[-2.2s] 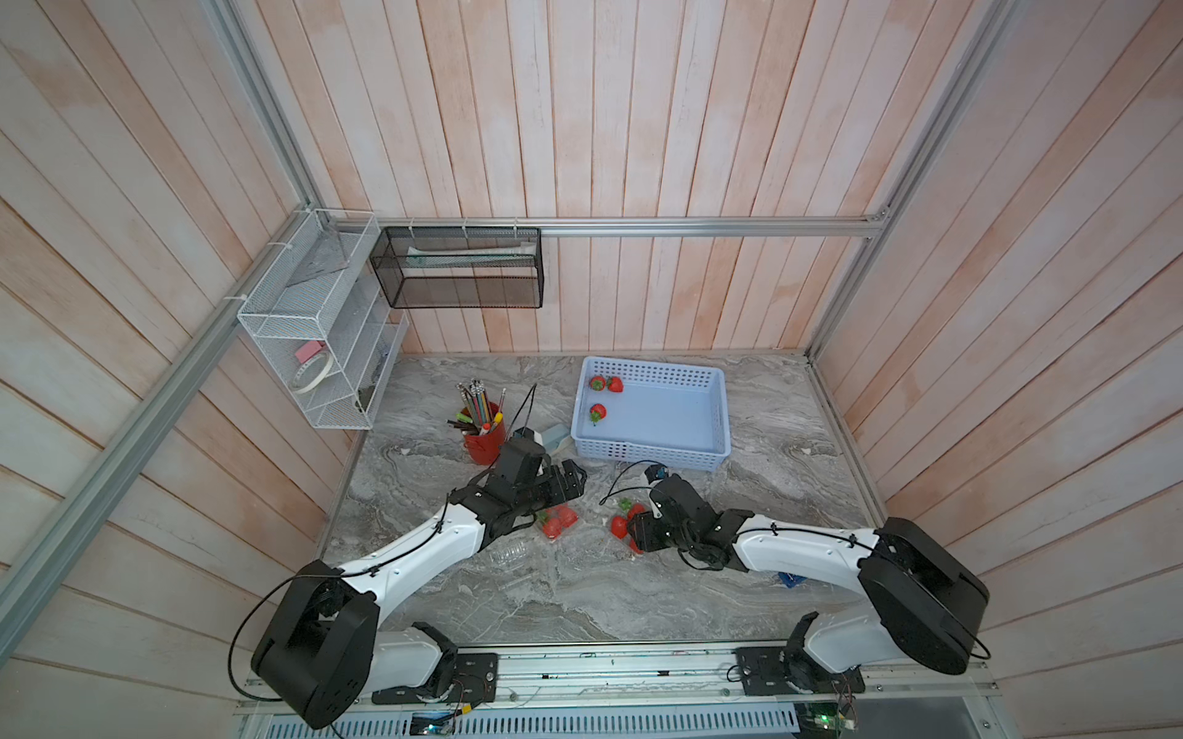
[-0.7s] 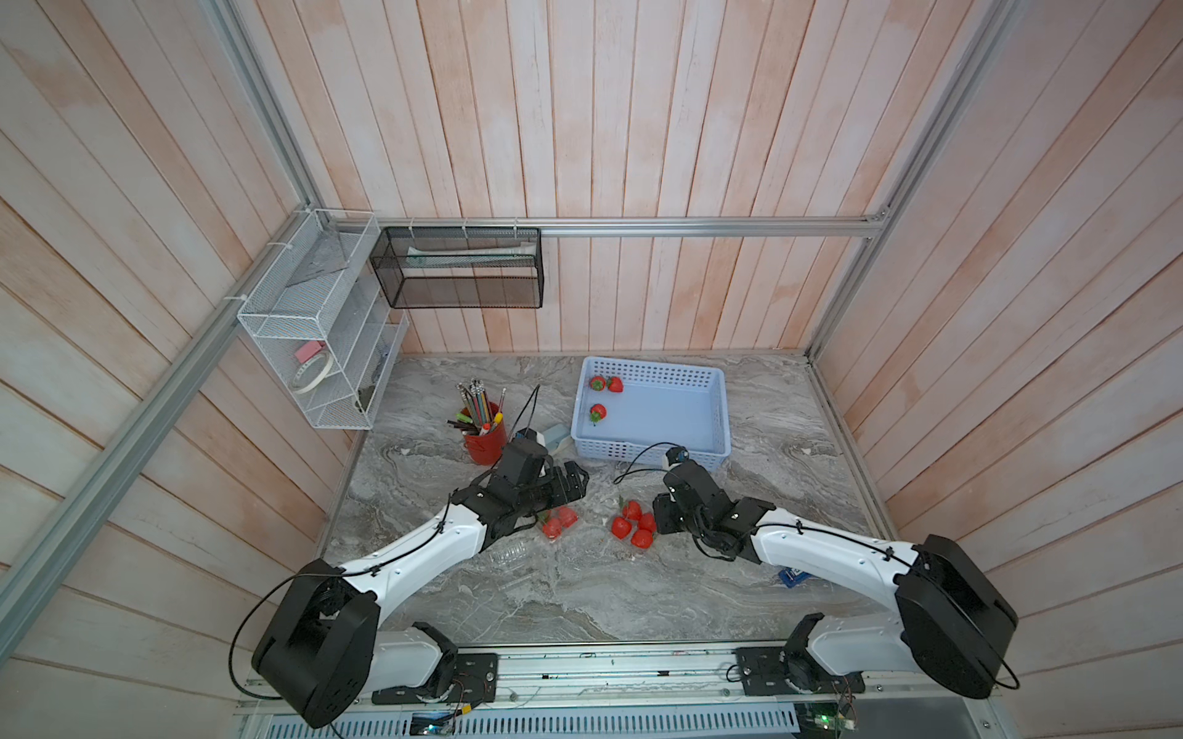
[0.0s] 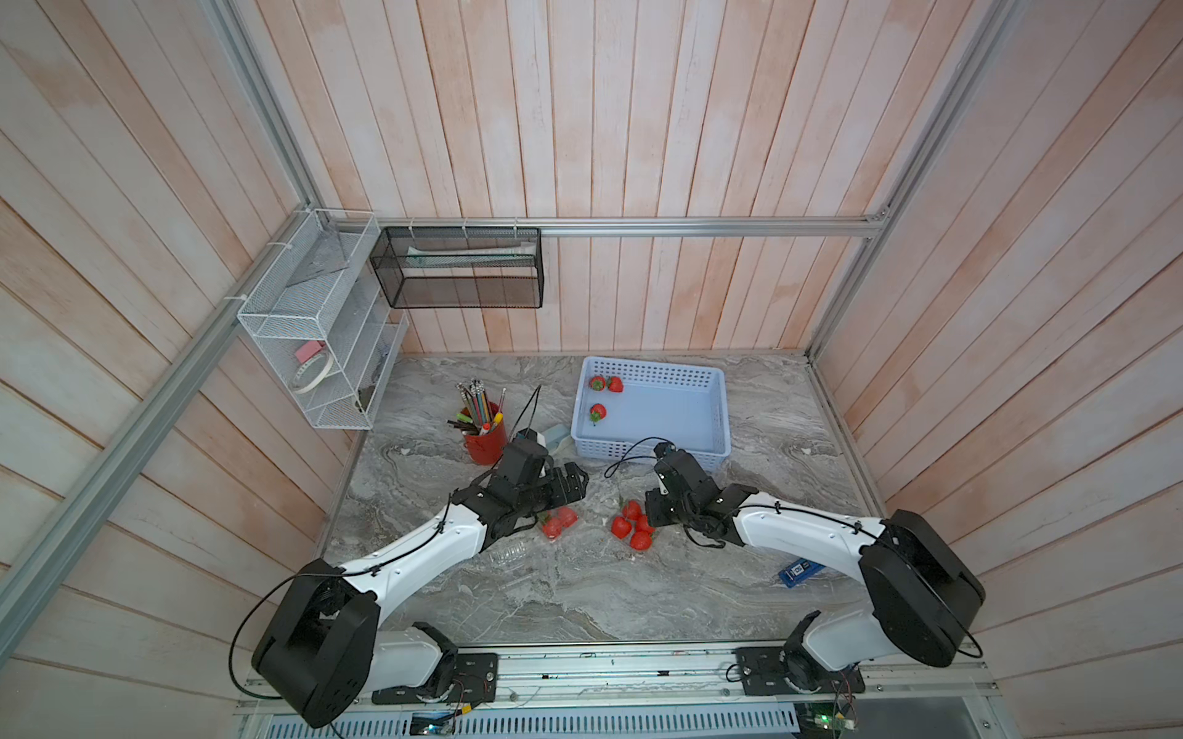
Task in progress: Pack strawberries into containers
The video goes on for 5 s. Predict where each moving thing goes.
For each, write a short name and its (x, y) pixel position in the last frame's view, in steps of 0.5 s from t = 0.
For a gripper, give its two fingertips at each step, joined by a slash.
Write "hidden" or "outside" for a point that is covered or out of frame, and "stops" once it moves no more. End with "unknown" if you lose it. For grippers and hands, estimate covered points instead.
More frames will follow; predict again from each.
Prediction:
robot's right gripper: (649, 502)/(651, 502) (639, 503)/(639, 503) (632, 508)/(632, 508) (640, 531)/(646, 528) (623, 507)/(639, 500) (608, 501)/(623, 493) (611, 498)/(617, 495) (630, 510)/(631, 509) (638, 523)/(644, 520) (642, 513)/(652, 510) (691, 559)/(691, 559)

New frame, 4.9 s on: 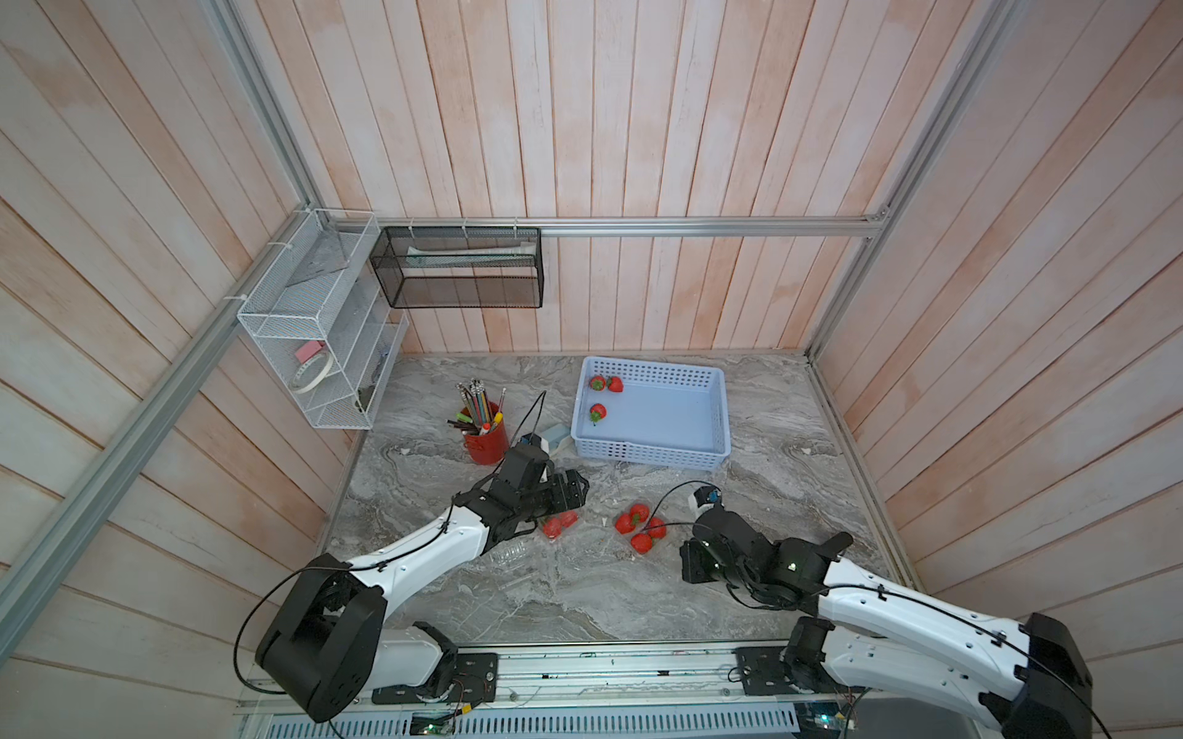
robot's left gripper: (551, 496)/(588, 486) (569, 496)/(604, 488) (578, 490)/(613, 482) (584, 496)/(620, 489) (584, 496)/(620, 489) (581, 494)/(618, 487) (590, 502)/(626, 495) (602, 513)/(631, 505) (606, 524)/(623, 519) stops
robot's right gripper: (682, 551)/(682, 551) (709, 587)/(709, 587) (713, 603)/(713, 603) (695, 580)/(695, 580) (668, 534)/(668, 534) (648, 515)/(648, 515) (643, 511)/(643, 511) stops

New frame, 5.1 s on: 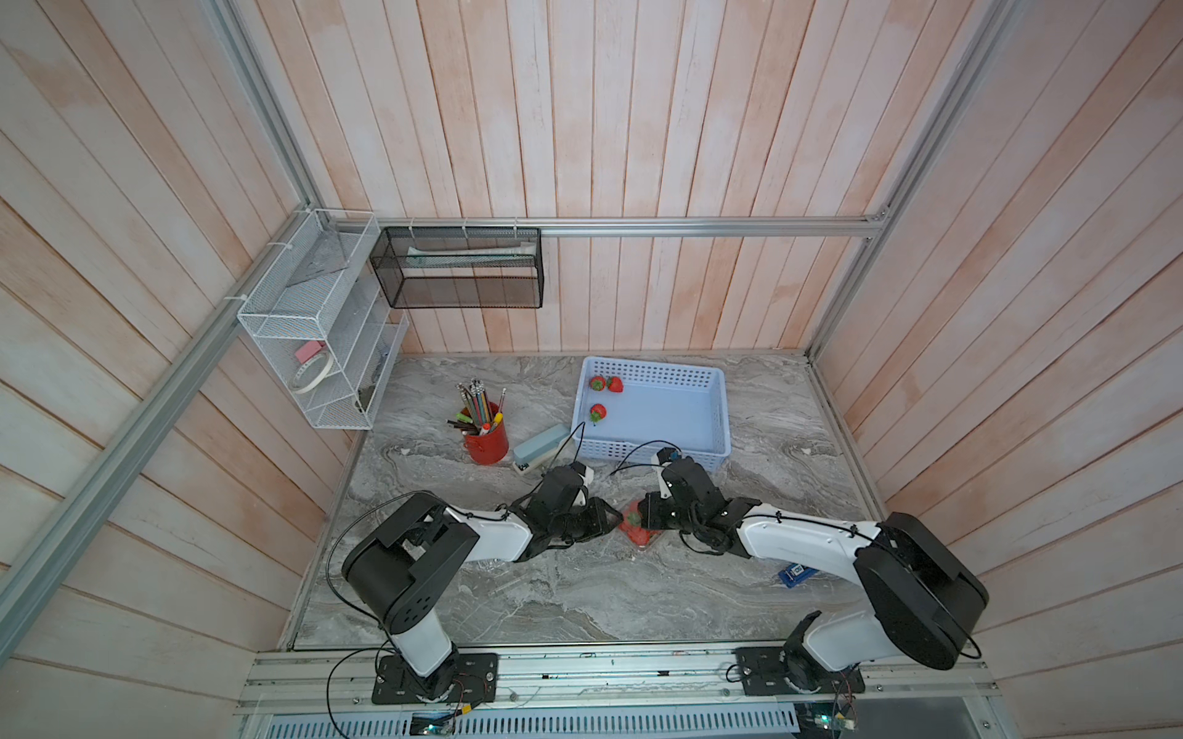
robot's left gripper: (612, 523)/(623, 519) (629, 553)/(646, 547) (613, 527)/(631, 523) (576, 515)/(594, 509) (573, 520)/(597, 511) (597, 513)/(631, 502) (616, 507)/(647, 498) (619, 500)/(647, 491) (609, 507)/(637, 498) stops
robot's right gripper: (640, 506)/(640, 506) (643, 503)/(643, 503) (659, 498)/(659, 498) (612, 503)/(612, 503) (630, 526)/(630, 526) (678, 519)/(678, 519) (691, 517)/(692, 517) (686, 518)/(686, 518) (665, 494)/(665, 494) stops

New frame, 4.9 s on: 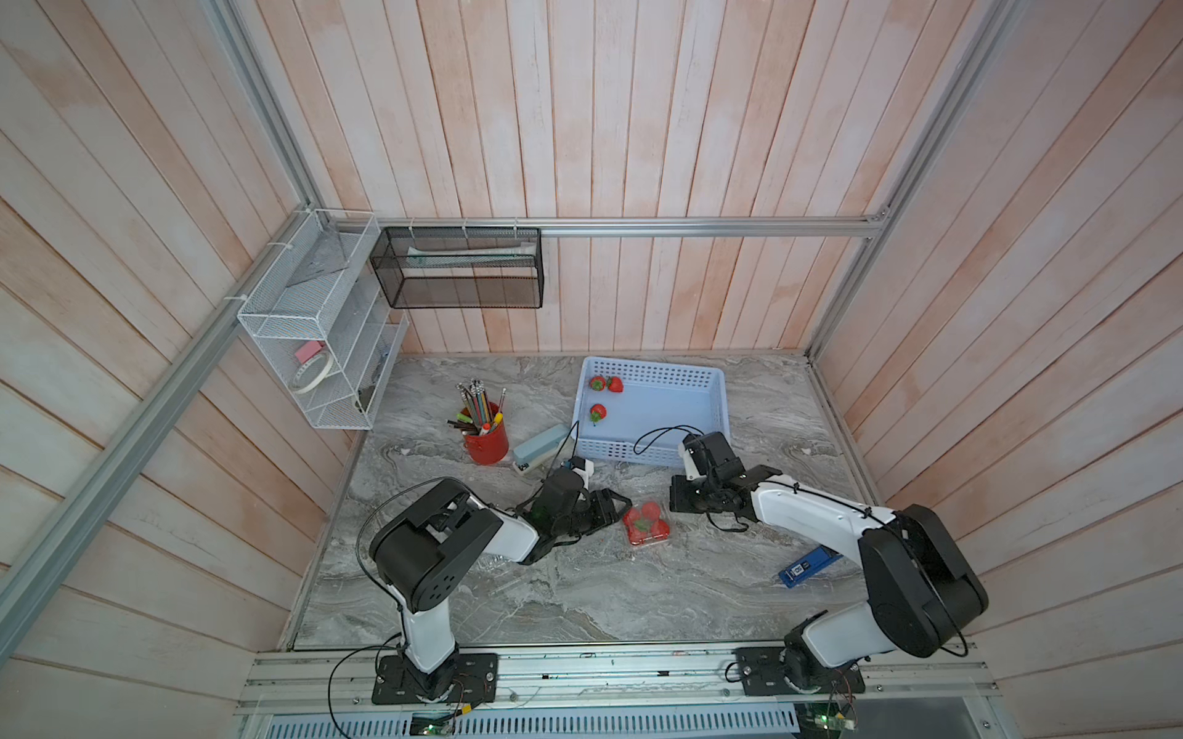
robot's left gripper: (615, 511)/(631, 503) (619, 509)/(630, 503) (620, 508)/(629, 503) (619, 509)/(630, 503) (618, 517)/(638, 506) (626, 514)/(635, 509) (624, 515)/(637, 508) (599, 493)/(625, 484) (513, 512)/(541, 491) (429, 556)/(453, 520) (399, 564)/(421, 527)
robot's right gripper: (672, 498)/(672, 498) (673, 501)/(673, 501) (673, 502)/(673, 502) (673, 503)/(673, 503) (674, 506)/(674, 506) (674, 506)/(674, 506) (676, 508)/(676, 508) (659, 499)/(661, 499) (574, 514)/(577, 512) (509, 539)/(509, 539) (523, 575)/(523, 575)

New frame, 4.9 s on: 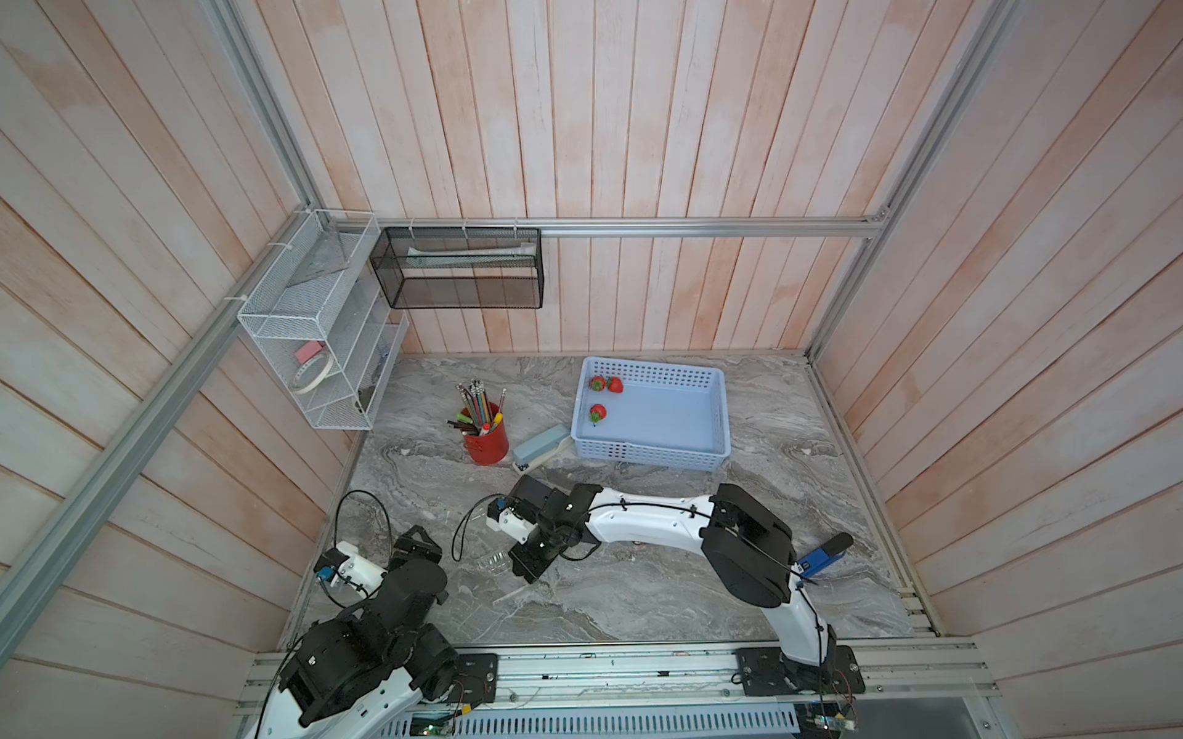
open clear clamshell: (518, 573) (571, 561) (613, 548) stops
red strawberry: (597, 384) (597, 384) (597, 384) (597, 384) (597, 384) (597, 385) (597, 386) (587, 410) (584, 417) (579, 431) (579, 432)
red strawberry: (616, 384) (616, 384) (616, 384) (616, 384) (616, 384) (615, 385) (614, 386) (603, 400) (601, 406) (594, 419) (593, 419)
red strawberry: (597, 412) (597, 412) (597, 412) (597, 412) (597, 412) (597, 412) (597, 414) (594, 426) (593, 432) (590, 444) (590, 445)
robot's left gripper: (398, 565)/(419, 528) (406, 553)/(429, 518) (430, 537)/(457, 504) (465, 513)/(499, 485) (494, 486)/(531, 461) (533, 454)/(570, 436) (540, 453)/(575, 437) (538, 466)/(572, 448) stops
robot's right gripper: (514, 573)/(514, 573) (571, 566)/(571, 566) (629, 522)/(629, 522) (628, 514)/(628, 514) (635, 442)/(642, 441) (622, 403)/(640, 401) (606, 444)/(623, 440) (611, 461)/(628, 456) (618, 468)/(637, 463) (623, 484)/(635, 482) (616, 473)/(628, 472)

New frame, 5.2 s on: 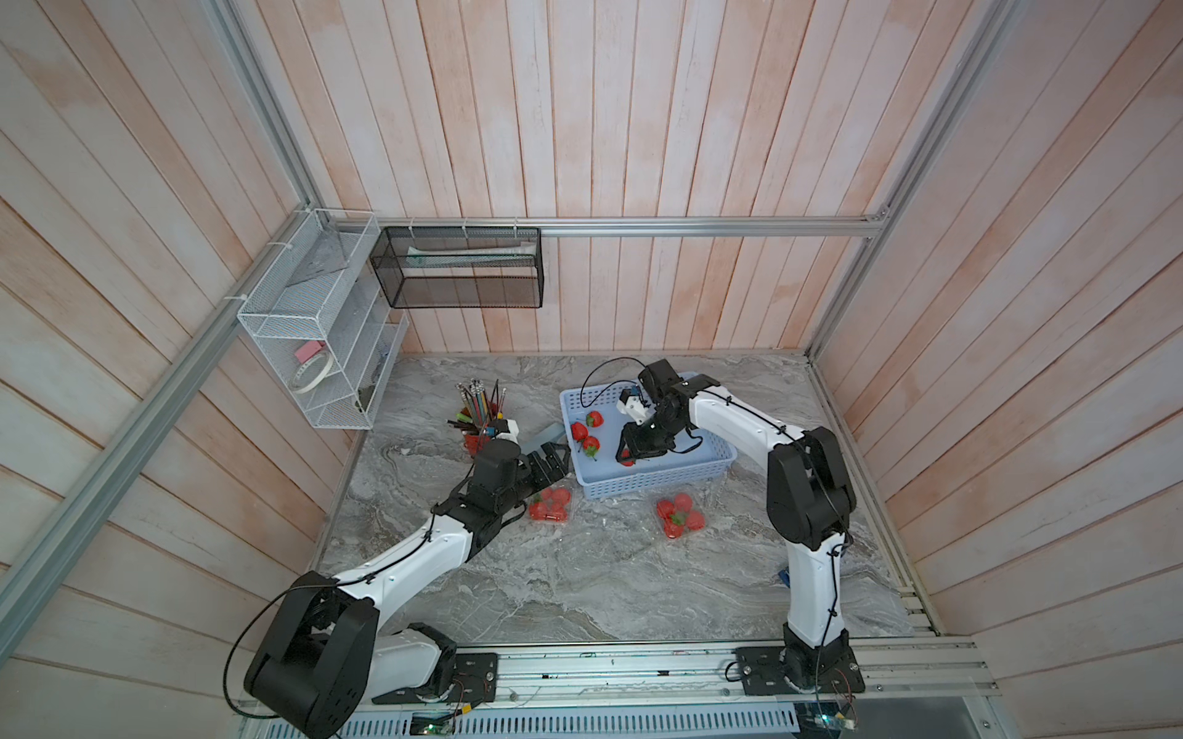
red strawberry: (593, 419) (593, 419) (593, 419) (593, 419) (593, 419) (593, 419) (593, 419) (597, 426) (604, 435) (608, 440) hidden
red strawberry: (627, 458) (621, 493) (619, 521) stops
robot's left gripper: (536, 467)/(568, 449) (520, 461)/(553, 441) (510, 465)/(543, 444) (510, 467)/(544, 447) (523, 472)/(558, 454) stops
robot's right gripper: (617, 460)/(629, 458) (617, 492)/(629, 485) (619, 535)/(631, 527) (608, 524)/(626, 513) (618, 408)/(637, 403) (597, 408)/(614, 404) (583, 413)/(600, 410) (582, 414)/(593, 413) (595, 426)/(601, 425) (602, 424)/(617, 421) (583, 435)/(603, 428)

